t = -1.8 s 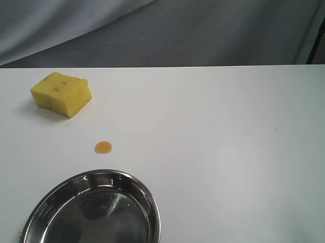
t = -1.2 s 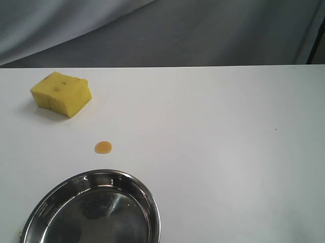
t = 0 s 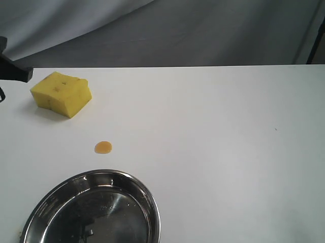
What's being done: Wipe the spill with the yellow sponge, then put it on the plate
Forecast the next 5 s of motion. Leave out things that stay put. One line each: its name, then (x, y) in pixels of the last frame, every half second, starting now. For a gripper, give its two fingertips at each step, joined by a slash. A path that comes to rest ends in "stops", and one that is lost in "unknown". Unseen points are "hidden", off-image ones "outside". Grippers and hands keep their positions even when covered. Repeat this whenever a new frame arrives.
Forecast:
robot's left gripper: (5, 37)/(5, 37) (16, 21)/(16, 21) (28, 41)/(28, 41) (31, 47)/(31, 47) (31, 58)/(31, 58) (32, 65)/(32, 65) (15, 64)/(52, 74) (24, 81)/(59, 89) (33, 89)/(67, 94) (49, 91)/(52, 92) (49, 91)/(52, 92)

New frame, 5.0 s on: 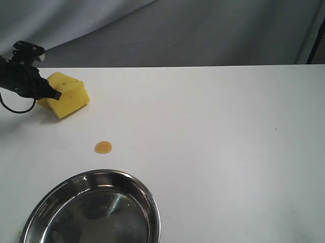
yellow sponge: (64, 95) (68, 98) (84, 109) (93, 112) (102, 116) (109, 119) (108, 122) (104, 131) (101, 132) (97, 124) (94, 115)
robot's left gripper: (49, 91)/(52, 92) (55, 95)/(57, 97) (72, 103)/(73, 105) (74, 107)/(75, 109) (90, 109)/(90, 111) (100, 111)/(101, 113) (97, 114)/(98, 116) (96, 120)/(96, 122) (90, 127)/(90, 129) (86, 115)/(86, 118) (83, 108)/(84, 110)

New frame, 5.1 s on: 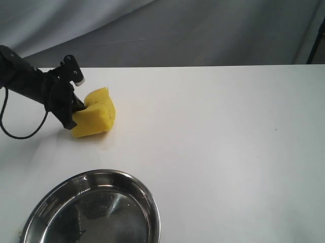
yellow sponge: (93, 113) (89, 103) (86, 109) (83, 114) (100, 125) (105, 125) (77, 112) (57, 104) (74, 119) (116, 132) (139, 135)
robot's left gripper: (83, 107)/(84, 109) (78, 87)/(79, 89) (65, 95)/(66, 97) (69, 106)/(70, 108) (95, 120)/(96, 122) (98, 129)/(98, 132) (63, 109)/(63, 111) (42, 106)/(43, 108) (60, 126)/(61, 127) (108, 144)/(109, 146) (141, 142)/(142, 144)

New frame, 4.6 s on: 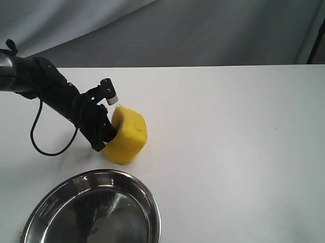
yellow sponge: (125, 135) (143, 135) (143, 120) (113, 104) (90, 102) (108, 109) (141, 118) (155, 125) (156, 129) (113, 122) (79, 113)
robot's left gripper: (117, 145)/(117, 147) (144, 141)/(145, 143) (140, 131)/(140, 133) (107, 107)/(108, 109) (77, 110)/(78, 112) (111, 121)/(112, 123) (135, 131)/(136, 132) (160, 140)/(160, 141) (151, 141)/(151, 143) (99, 137)/(100, 139) (65, 127)/(66, 128)

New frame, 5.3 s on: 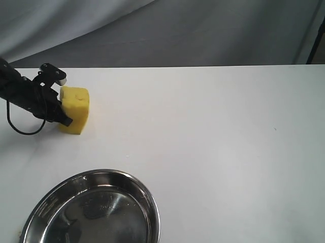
yellow sponge: (73, 109) (67, 105) (66, 102) (64, 97) (52, 105) (57, 153) (75, 158) (82, 194) (81, 208) (82, 213) (86, 216)
robot's left gripper: (63, 122)/(64, 123) (52, 107)/(53, 108) (48, 93)/(49, 95) (47, 92)/(48, 94) (32, 95)/(33, 97) (30, 151)/(32, 153) (47, 148)/(49, 150) (63, 197)/(64, 200) (59, 207)/(59, 210) (63, 195)/(67, 215) (67, 176)/(80, 214)

